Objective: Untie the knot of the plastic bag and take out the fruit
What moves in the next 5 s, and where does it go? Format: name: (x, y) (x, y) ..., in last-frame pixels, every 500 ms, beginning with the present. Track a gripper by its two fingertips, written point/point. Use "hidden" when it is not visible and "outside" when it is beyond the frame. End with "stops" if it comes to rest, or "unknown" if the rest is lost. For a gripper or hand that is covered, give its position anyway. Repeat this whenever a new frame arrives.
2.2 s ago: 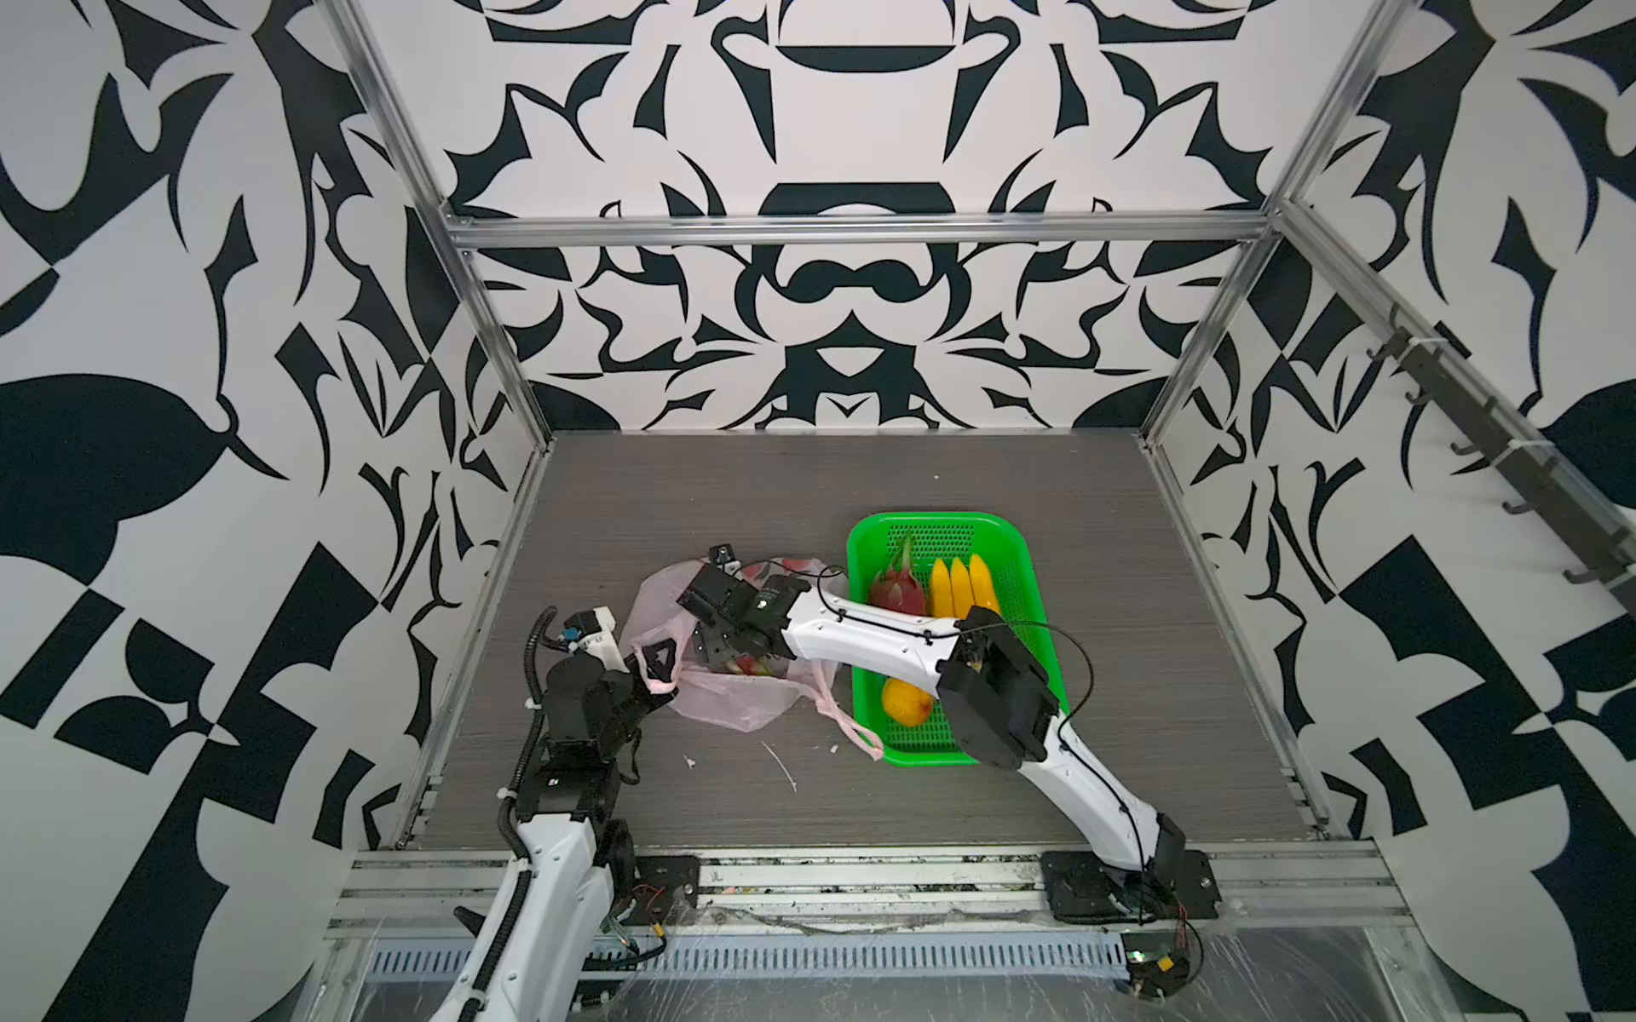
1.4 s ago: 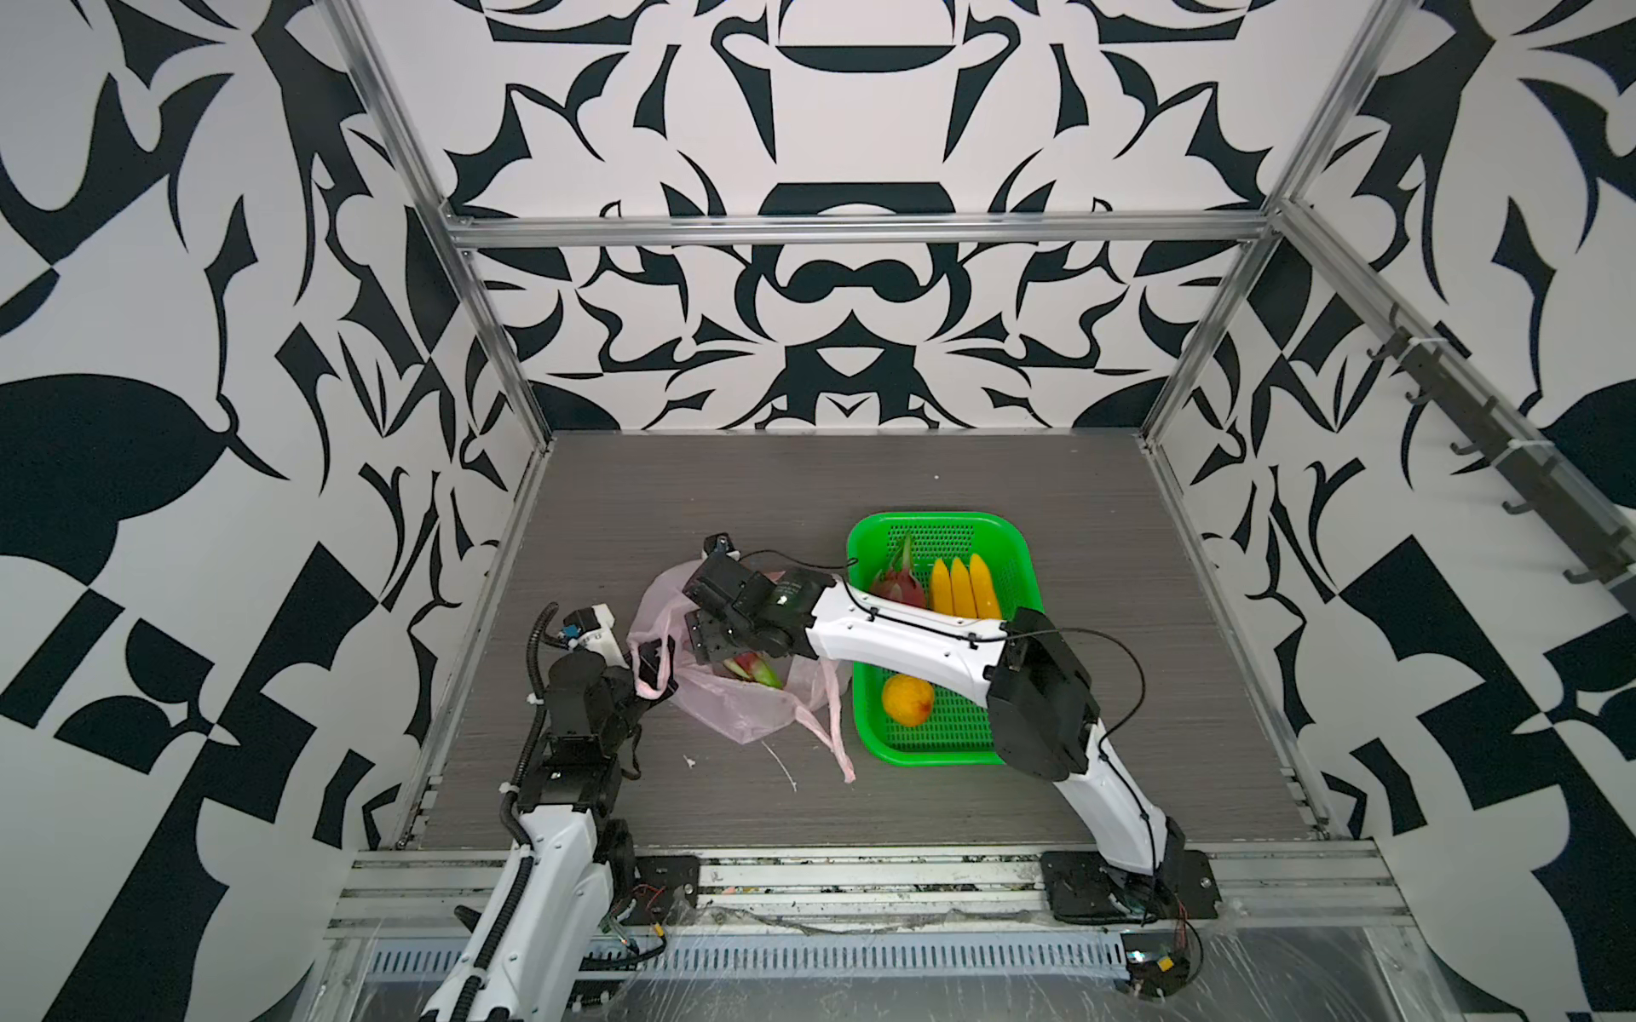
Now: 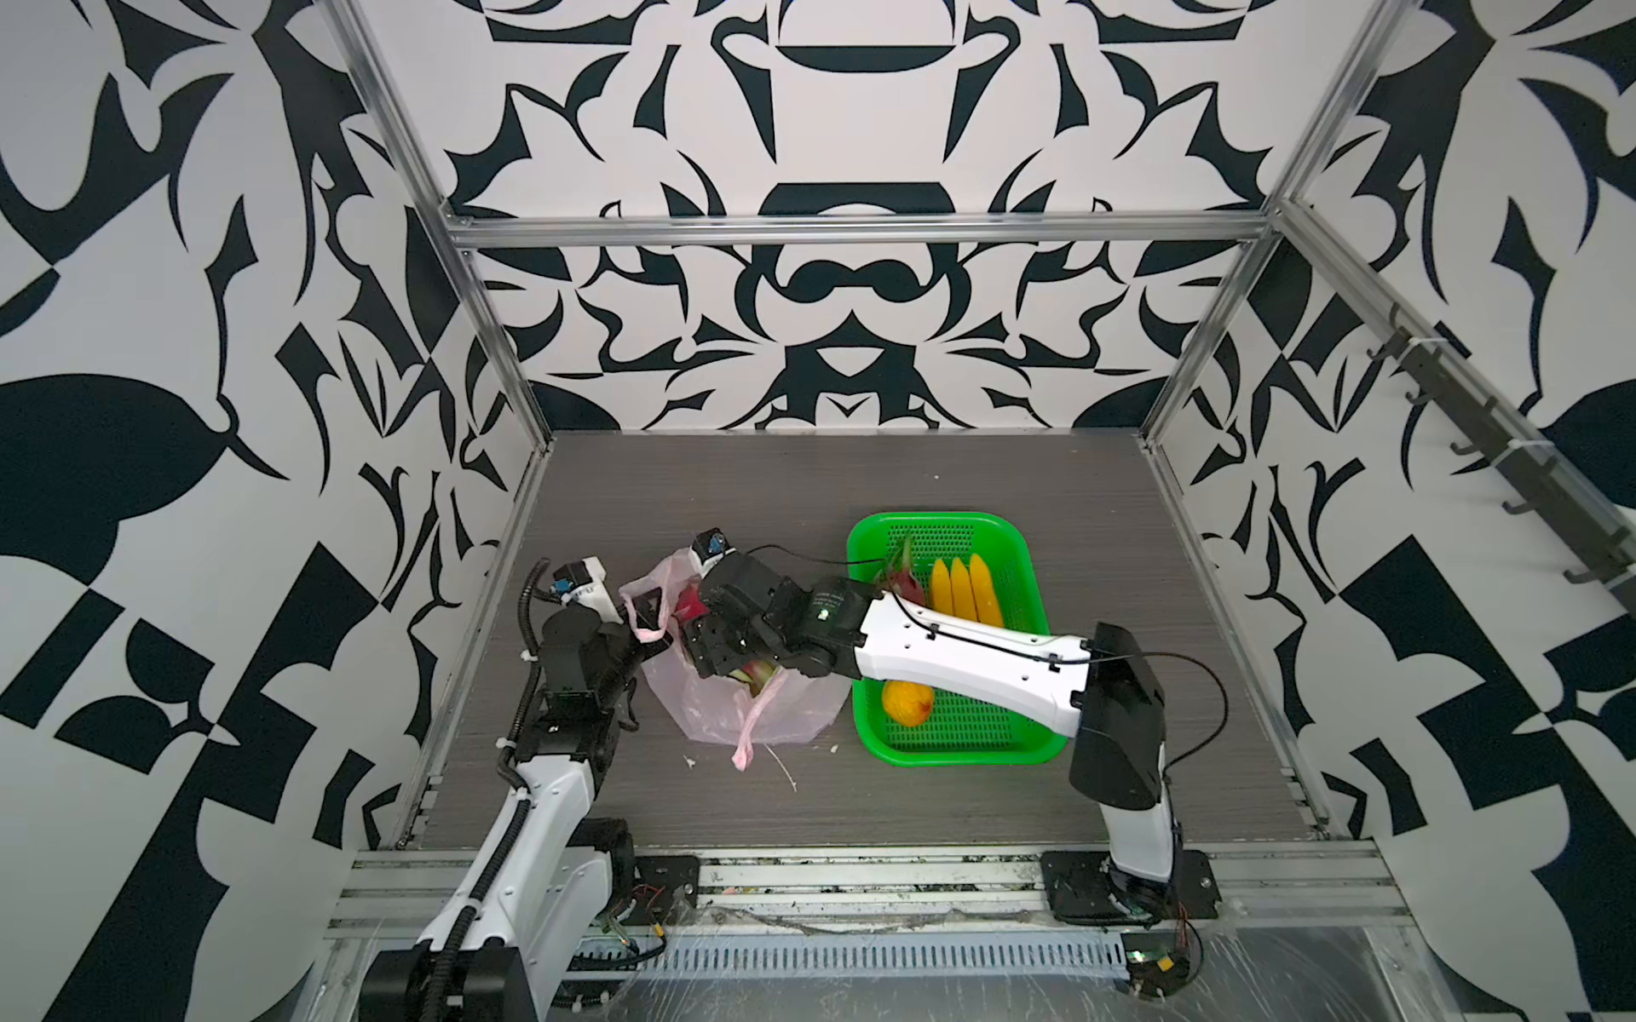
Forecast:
pink dragon fruit with green stem: (716, 634) (699, 595) (695, 573) (779, 556) (884, 540) (923, 553) (935, 573) (946, 583) stops
robot's right gripper: (684, 640)/(735, 613) (659, 603)/(712, 576) (652, 575)/(706, 547) (751, 531)/(807, 513) (861, 524)/(916, 518) (892, 539)/(945, 537) (901, 555)/(952, 555) (926, 563)/(977, 566) (935, 567)/(987, 571) stops

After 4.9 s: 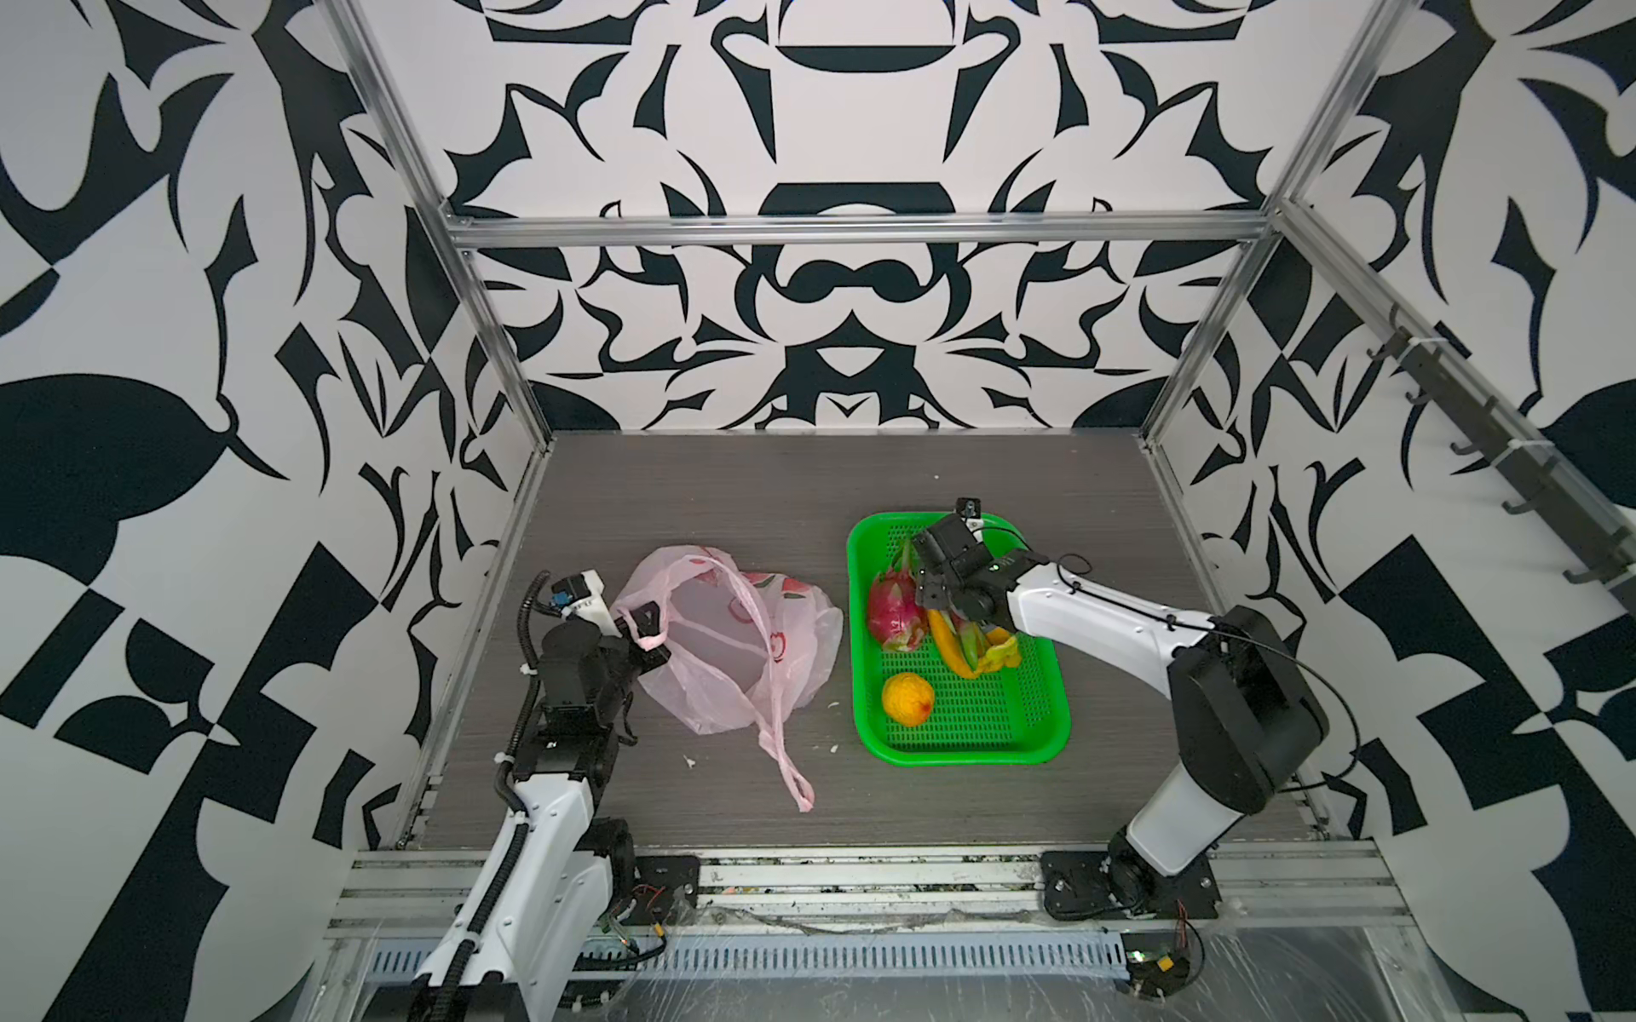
pink plastic bag: (731, 639) (731, 639) (731, 639) (731, 639) (732, 638) (738, 631) (749, 614) (759, 600) (757, 600) (752, 606) (745, 627)
robot's left gripper: (654, 606)/(654, 606) (654, 607)/(654, 606) (654, 606)/(654, 606) (654, 606)/(654, 606) (655, 605)/(656, 605) (664, 592)/(664, 592) (674, 570)/(675, 569) (709, 538)/(712, 536) (706, 529)/(723, 520) (682, 550)/(725, 531) (661, 585)/(713, 568)
robot's right gripper: (931, 578)/(981, 582) (931, 577)/(981, 582) (930, 576)/(983, 581) (923, 573)/(988, 579) (925, 570)/(990, 577) (931, 553)/(997, 563) (941, 546)/(1009, 558) (955, 544)/(1024, 555) stops

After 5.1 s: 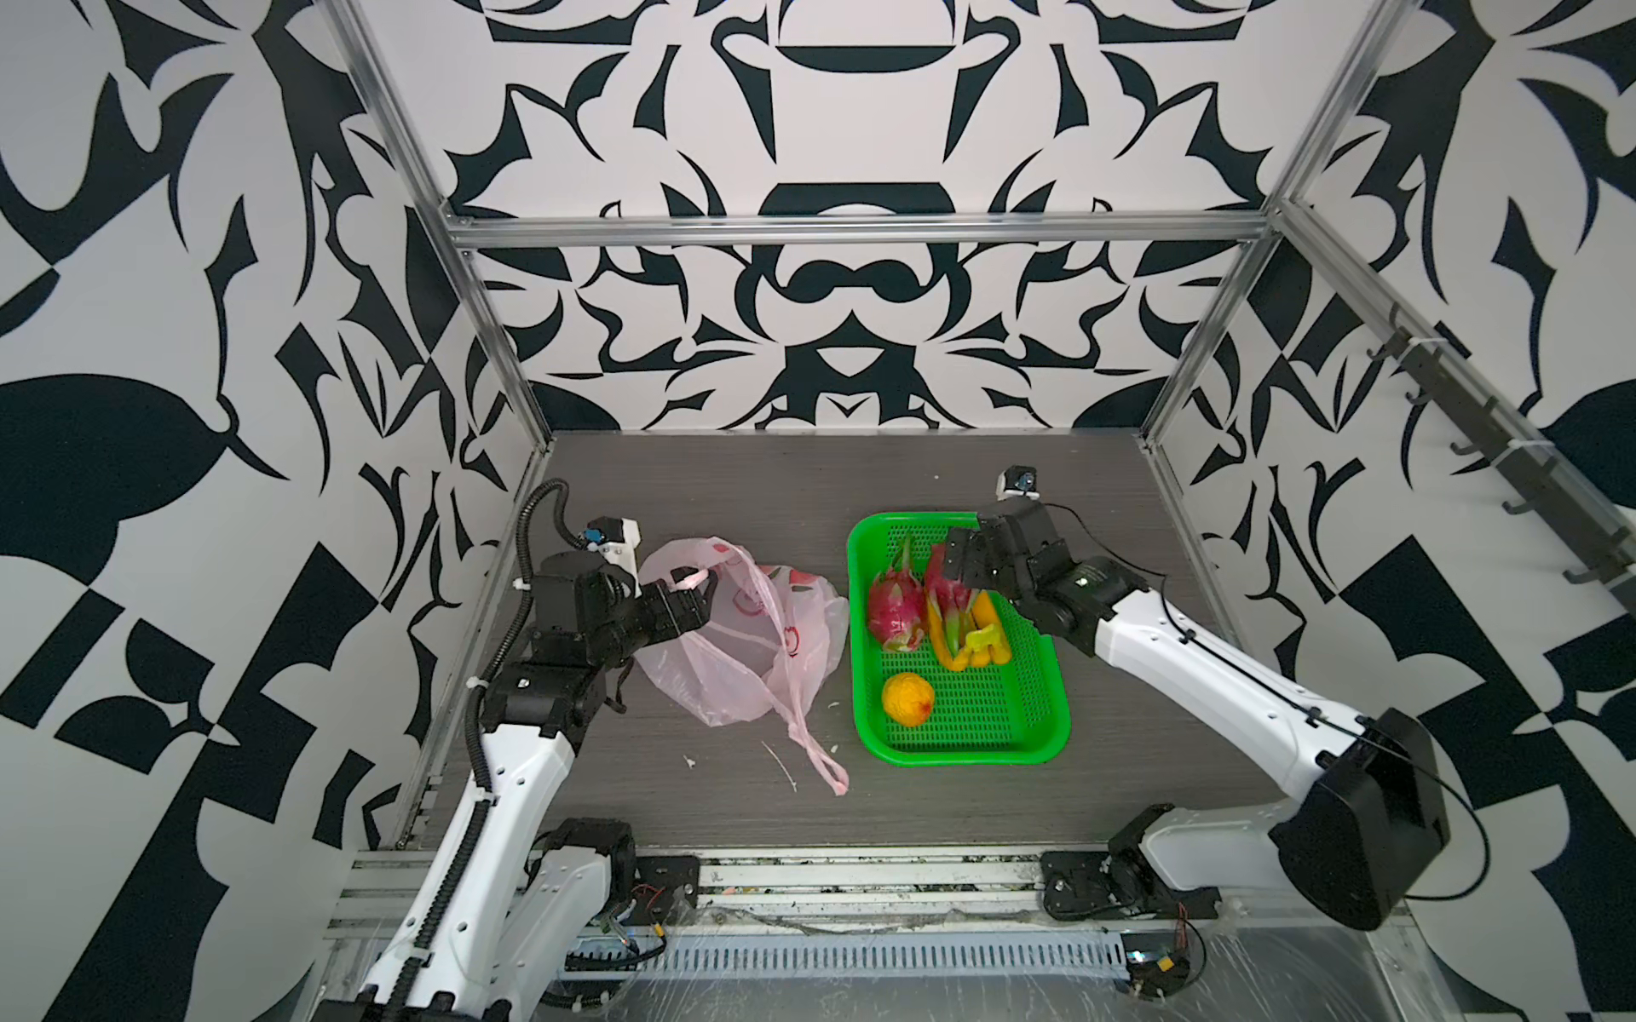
robot's left gripper: (662, 592)/(715, 576) (674, 580)/(729, 568) (669, 599)/(726, 588) (692, 609)/(744, 606) (702, 540)/(749, 541) (662, 432)/(721, 438) (583, 466)/(641, 443) (557, 543)/(616, 515) (567, 579)/(625, 555) (576, 593)/(636, 574) (605, 590)/(665, 581)
robot's right gripper: (953, 540)/(1022, 547) (955, 540)/(1023, 547) (948, 546)/(1014, 551) (948, 550)/(1013, 555) (950, 549)/(1015, 553) (954, 542)/(1022, 542) (1030, 500)/(1100, 513) (1060, 523)/(1129, 538) (1059, 562)/(1126, 576) (1061, 576)/(1128, 587) (1057, 582)/(1123, 591)

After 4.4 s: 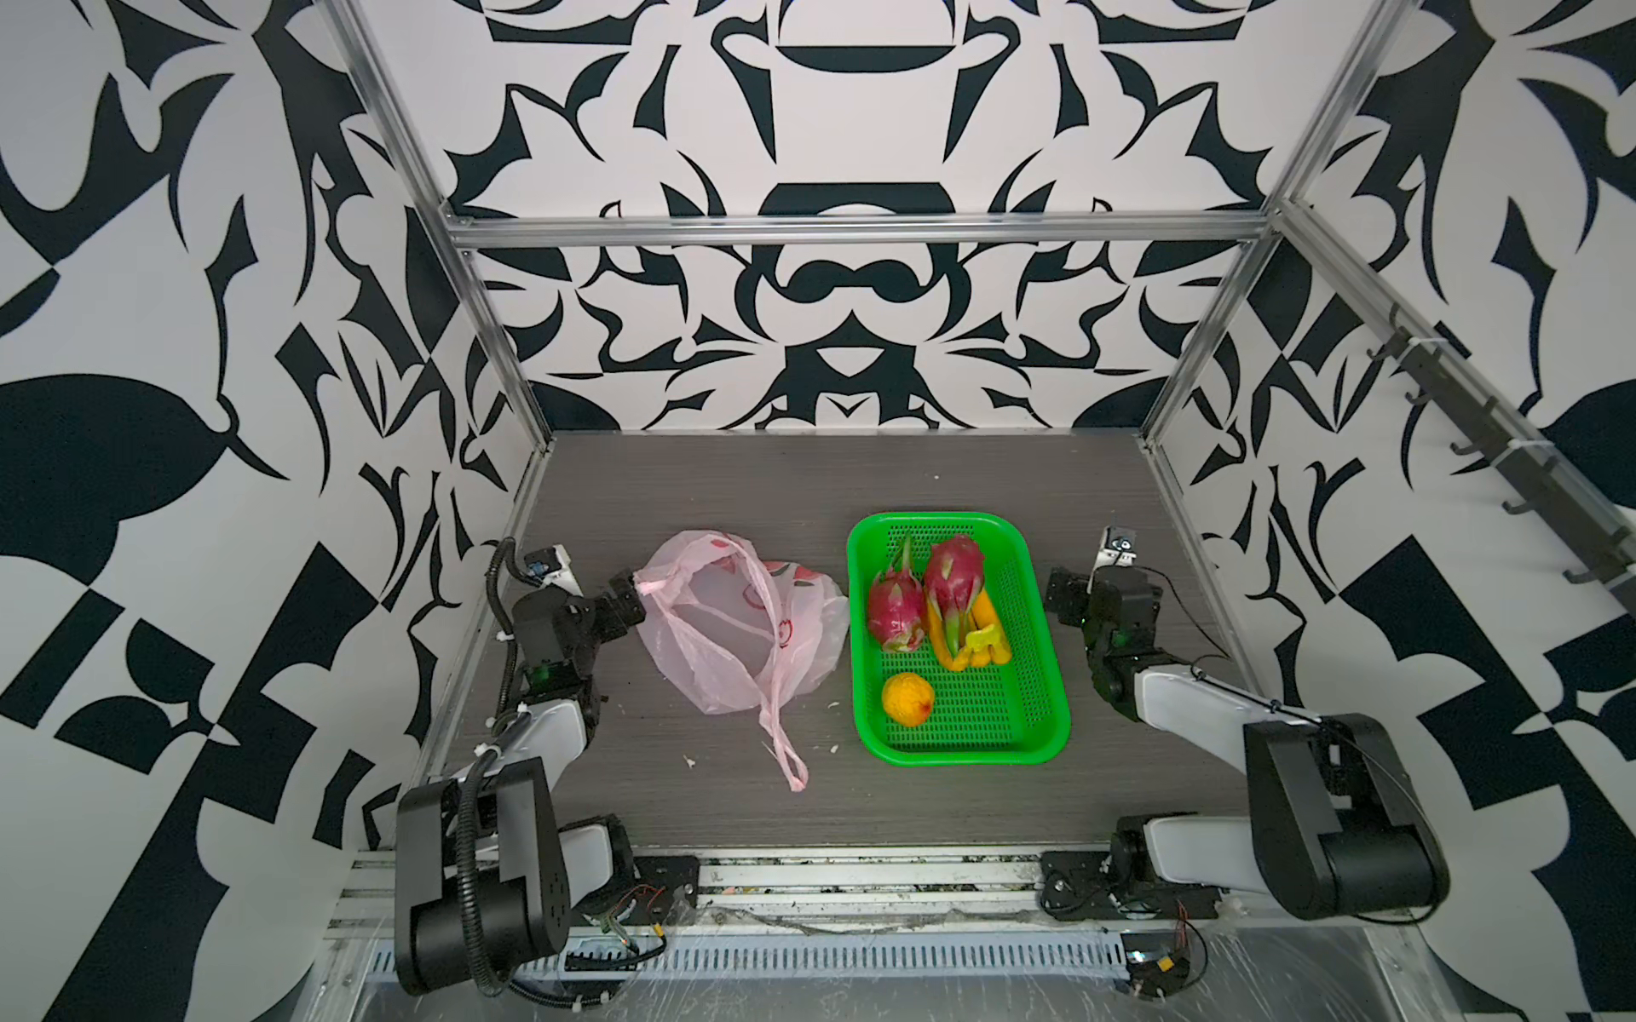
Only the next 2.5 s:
robot's left gripper: (570, 593)/(629, 572) (601, 589)/(662, 579) (608, 591)/(669, 585) stops

